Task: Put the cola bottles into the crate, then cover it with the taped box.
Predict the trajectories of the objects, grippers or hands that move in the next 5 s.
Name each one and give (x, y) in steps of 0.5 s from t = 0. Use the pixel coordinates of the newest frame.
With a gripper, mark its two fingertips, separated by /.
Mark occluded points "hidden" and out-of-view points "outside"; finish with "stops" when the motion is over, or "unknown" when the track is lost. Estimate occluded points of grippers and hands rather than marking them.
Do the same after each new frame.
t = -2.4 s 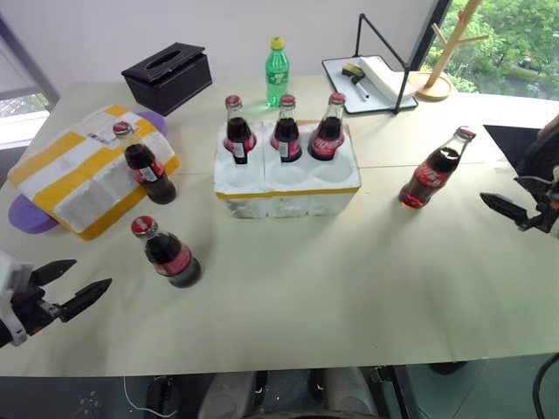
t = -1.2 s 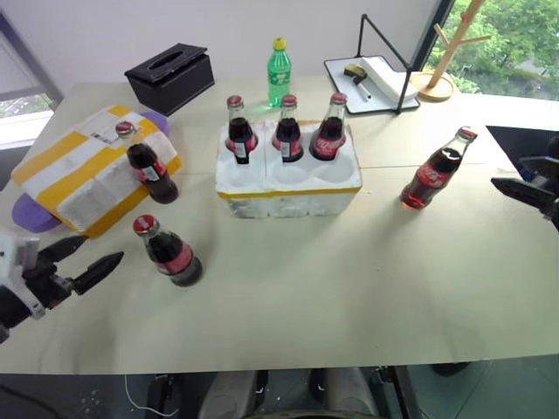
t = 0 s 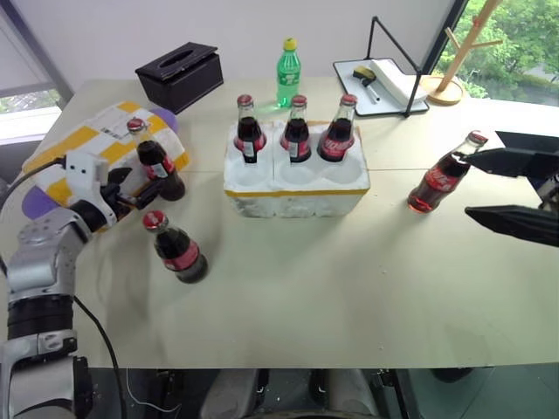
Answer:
glass cola bottle: (149, 165) (149, 165) (149, 165) (165, 110) (209, 52) (252, 65) (296, 79) (317, 104) (308, 128) (299, 151) (295, 161)
left gripper: (133, 168)/(165, 181) (145, 162)/(171, 177) (153, 159)/(171, 175) (170, 102)/(188, 124) (211, 45)/(232, 74) (256, 61)/(274, 87) (300, 77)/(316, 100) (320, 101)/(335, 123) (313, 111)/(327, 138) (307, 121)/(319, 154) (298, 120)/(310, 151)
right gripper: (459, 158)/(464, 209) (449, 160)/(449, 209) (438, 160)/(436, 209) (432, 161)/(428, 208) (431, 161)/(424, 206) (439, 157)/(429, 201) (447, 153)/(433, 196) (451, 150)/(434, 192) (448, 148)/(430, 189) (445, 146)/(425, 186) (444, 143)/(424, 181)

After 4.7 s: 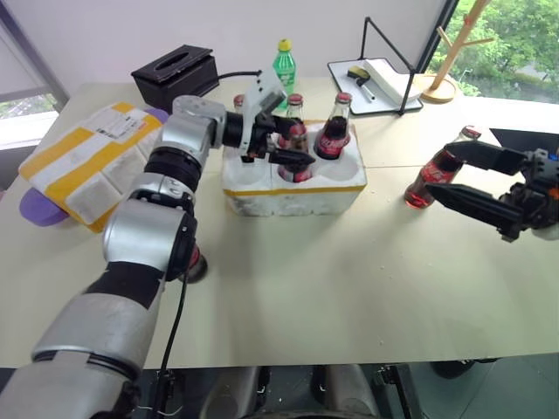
glass cola bottle: (172, 251) (172, 251) (172, 251) (172, 251) (172, 251) (172, 251) (173, 249) (165, 231) (173, 146) (213, 116) (237, 141)
left gripper: (304, 125)/(315, 160) (293, 117)/(307, 145) (238, 10)/(243, 47) (114, 140)/(121, 184) (128, 238)/(144, 281) (155, 227)/(180, 264) (168, 237)/(192, 266) (166, 226)/(189, 251) (181, 149)/(202, 174) (220, 119)/(239, 146) (239, 140)/(254, 170)
right gripper: (444, 146)/(424, 185) (444, 141)/(424, 178) (431, 143)/(416, 179) (418, 161)/(411, 204) (411, 160)/(407, 203) (411, 161)/(408, 203) (408, 161)/(406, 201) (406, 162)/(403, 202) (406, 167)/(401, 208) (413, 174)/(405, 215) (418, 174)/(405, 214)

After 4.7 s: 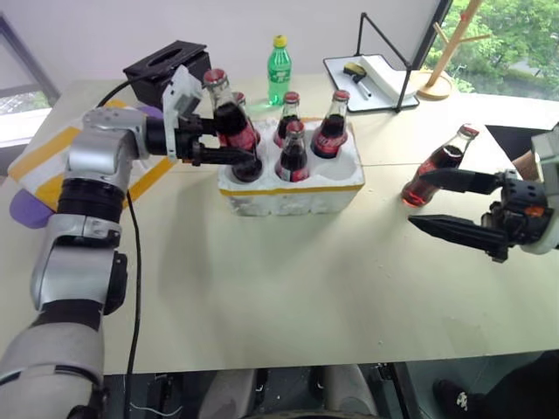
glass cola bottle: (234, 128) (239, 150) (242, 163) stops
glass cola bottle: (437, 169) (437, 169) (437, 169) (437, 169) (437, 169) (437, 169) (419, 142) (402, 116) (369, 120) (333, 153) (328, 158)
left gripper: (238, 128)/(255, 156) (239, 148)/(253, 179) (223, 155)/(233, 192) (206, 169)/(212, 212) (220, 202)/(229, 244) (223, 202)/(236, 244) (222, 198)/(236, 242) (222, 195)/(236, 239) (220, 193)/(234, 237) (215, 192)/(230, 235) (127, 177)/(163, 212)
right gripper: (418, 176)/(407, 218) (417, 172)/(404, 212) (424, 175)/(407, 210) (450, 184)/(422, 206) (466, 179)/(431, 187) (453, 169)/(418, 175) (427, 143)/(394, 152) (402, 118)/(370, 129) (365, 123)/(337, 135) (344, 141)/(315, 157) (397, 106)/(378, 133)

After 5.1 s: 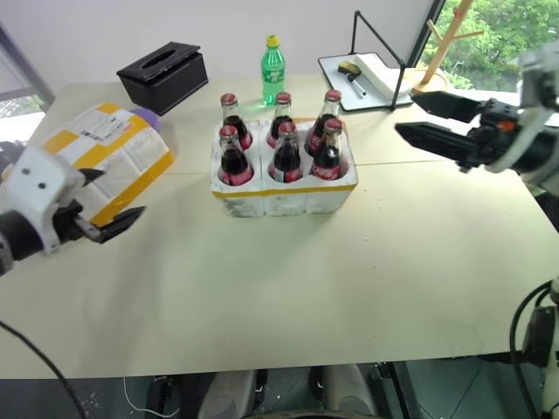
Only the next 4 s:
glass cola bottle: (328, 158) (333, 159) (338, 160) (339, 161) (339, 161) (339, 161) (339, 161) hidden hidden
white foam box with yellow tape: (99, 167) (99, 167) (99, 167) (100, 160) (115, 137) (221, 65) (284, 76) (294, 119) (290, 130)
left gripper: (105, 173)/(146, 207) (71, 185)/(103, 213) (38, 197)/(59, 219) (31, 192)/(48, 207) (47, 168)/(57, 177) (126, 72)/(131, 86) (184, 59)/(185, 74) (200, 97)/(199, 115) (202, 119)/(197, 142)
right gripper: (411, 97)/(395, 127) (413, 111)/(403, 149) (415, 125)/(411, 171) (425, 130)/(421, 177) (430, 132)/(427, 175) (434, 131)/(426, 173) (433, 140)/(421, 179) (429, 138)/(415, 175) (425, 134)/(411, 172)

